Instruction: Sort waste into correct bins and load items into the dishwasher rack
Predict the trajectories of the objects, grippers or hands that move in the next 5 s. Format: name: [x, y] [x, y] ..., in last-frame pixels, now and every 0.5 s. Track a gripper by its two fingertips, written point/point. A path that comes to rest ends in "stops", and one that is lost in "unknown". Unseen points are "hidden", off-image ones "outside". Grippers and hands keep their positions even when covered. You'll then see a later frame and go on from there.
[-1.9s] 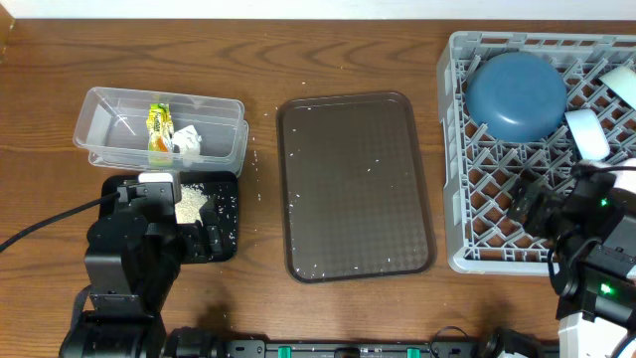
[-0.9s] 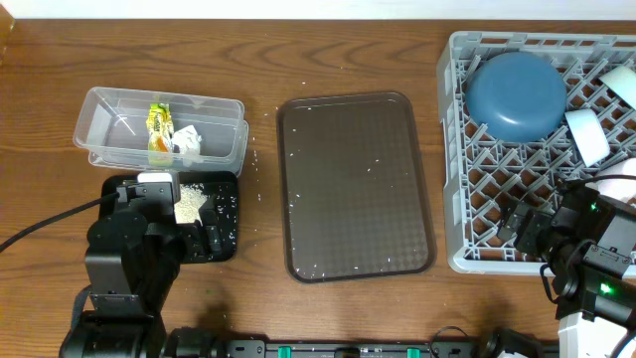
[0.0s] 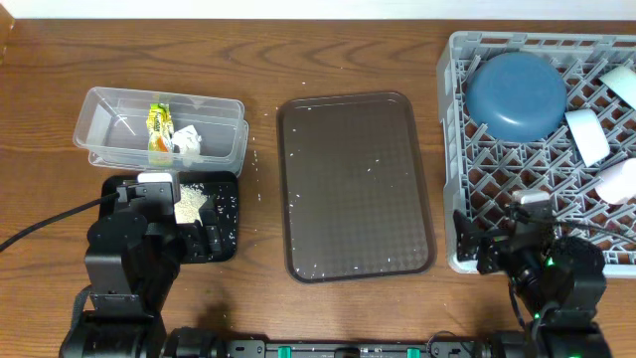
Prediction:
right gripper: [456, 211]/[512, 203] [449, 197]/[509, 183] [452, 195]/[513, 180] [453, 203]/[517, 187] [455, 207]/[517, 196] stops

